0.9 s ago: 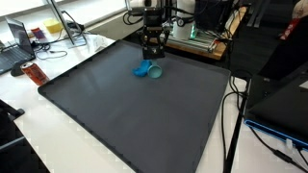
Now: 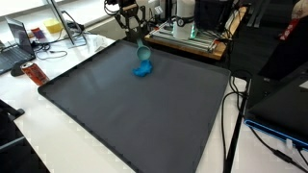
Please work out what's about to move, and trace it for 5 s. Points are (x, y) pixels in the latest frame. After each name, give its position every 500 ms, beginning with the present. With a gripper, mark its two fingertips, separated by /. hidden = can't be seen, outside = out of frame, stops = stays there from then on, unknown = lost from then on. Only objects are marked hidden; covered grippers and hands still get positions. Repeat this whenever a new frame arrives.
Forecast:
teal measuring scoop: (143, 51) (141, 56) (139, 62) (137, 60) (135, 58) (135, 56) (136, 55) (139, 59) (135, 64) (133, 68) (138, 68)
gripper: (132, 37)/(141, 34) (130, 43)/(138, 40) (128, 50)/(135, 46) (125, 48)/(133, 45) (123, 47)/(132, 44) (125, 44)/(133, 43) (126, 43)/(135, 44) (130, 47)/(139, 49) (127, 51)/(136, 53) (127, 55)/(135, 60) (134, 57)/(141, 63)

